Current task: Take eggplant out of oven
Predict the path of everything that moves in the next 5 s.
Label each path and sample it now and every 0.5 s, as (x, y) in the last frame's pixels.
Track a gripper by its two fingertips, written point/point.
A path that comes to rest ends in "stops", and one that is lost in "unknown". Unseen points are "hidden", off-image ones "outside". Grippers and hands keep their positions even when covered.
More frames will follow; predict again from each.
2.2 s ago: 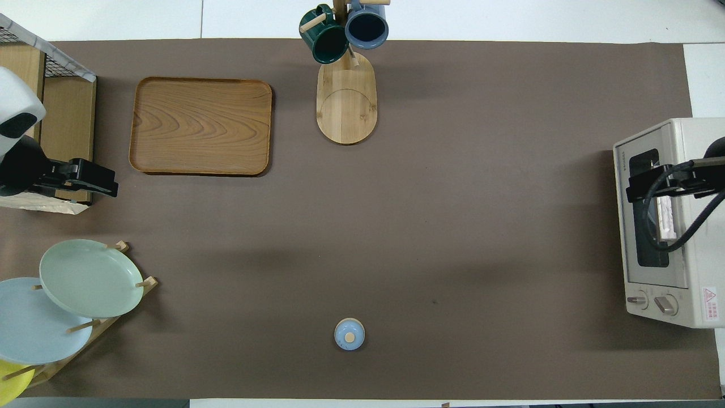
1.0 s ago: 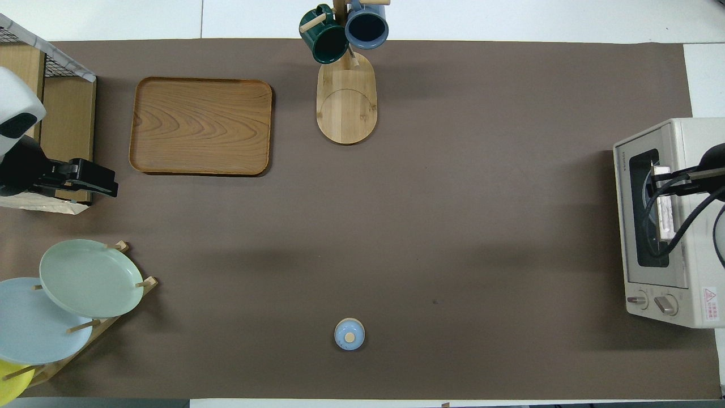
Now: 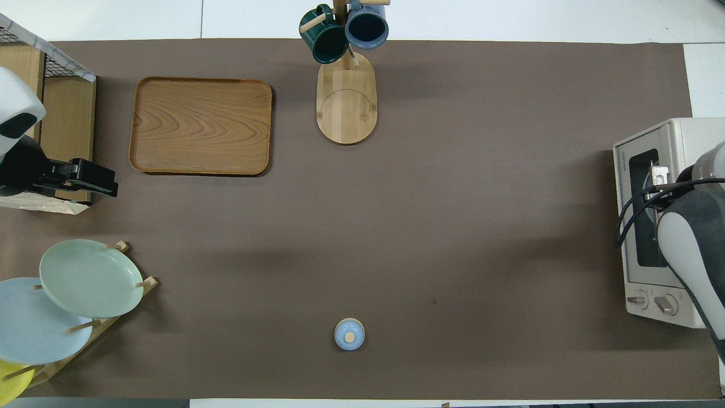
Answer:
toaster oven door: (650, 206) (619, 208) (595, 212) (587, 213) stops
light blue plate: hidden hidden hidden hidden hidden hidden hidden (637, 197) hidden hidden (388, 222)
robot's right gripper: (659, 201)/(658, 201) (593, 201)/(593, 201) (551, 200)/(551, 200) (537, 199)/(537, 199) (550, 180)/(537, 180) (592, 191)/(560, 191) (599, 201)/(568, 203) (602, 207)/(579, 209) (575, 203)/(573, 204) (446, 210)/(445, 210) (337, 226)/(336, 226)

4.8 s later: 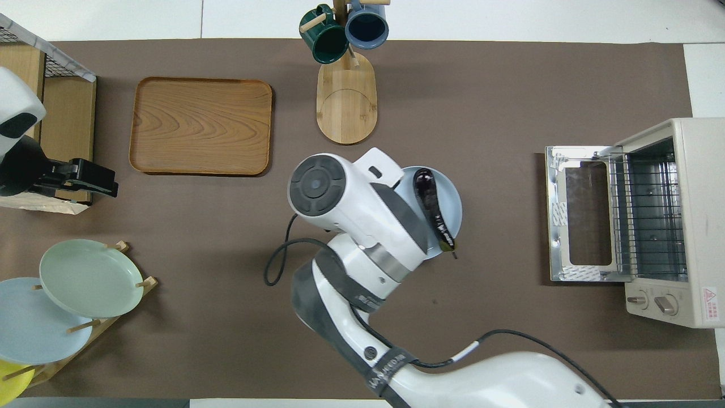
toaster oven door: (587, 213) (587, 213) (587, 213) (587, 213) (587, 213) (587, 213) (587, 213) (606, 211) (632, 208) (650, 206) (650, 206)
light blue plate: (416, 213) (364, 230) stops
dark purple eggplant: (433, 210) (377, 230) hidden (358, 228) (357, 228) (355, 228) (356, 228) (357, 228) (357, 228) (356, 228) (352, 224)
robot's left gripper: (110, 188)/(51, 188) (110, 188)/(51, 188) (110, 188)/(51, 188) (110, 188)/(51, 189) (119, 181)/(60, 180) (216, 177)/(163, 175) (326, 189)/(281, 186) (364, 208)/(324, 205) (375, 216)/(336, 213) (376, 221)/(341, 218) (366, 221)/(352, 220)
robot's right gripper: (377, 213)/(375, 214) (326, 227)/(325, 227) (324, 205)/(304, 202) (426, 190)/(425, 190) (529, 200)/(529, 200) (527, 214)/(527, 214) (538, 219)/(537, 219) (543, 217)/(543, 217) (611, 207)/(611, 207) (654, 203)/(653, 203) (680, 190)/(654, 194)

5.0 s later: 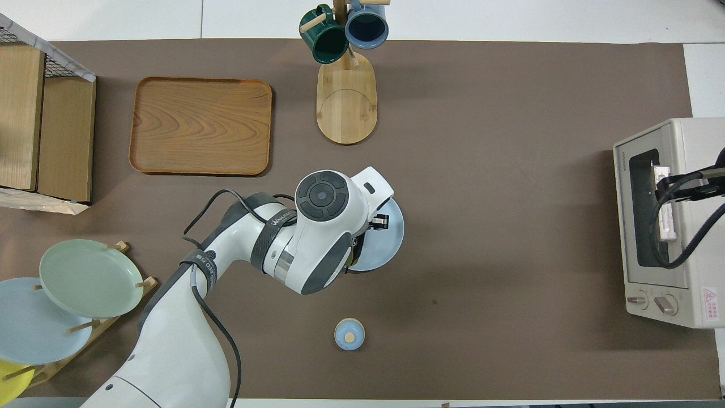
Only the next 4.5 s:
dark purple eggplant: (355, 227) (327, 195) (233, 140) (197, 129) (203, 133) stops
robot's left gripper: (366, 221)/(352, 220) (338, 187)/(324, 188) (242, 134)/(227, 136) (206, 125)/(193, 126) (214, 126)/(191, 128) (193, 110)/(151, 113) (143, 123)/(92, 129) (129, 185)/(74, 191) (131, 203)/(75, 210) (121, 201)/(61, 207)
robot's right gripper: (681, 190)/(657, 194) (698, 184)/(636, 194) (692, 186)/(630, 195) (698, 187)/(636, 195) stops

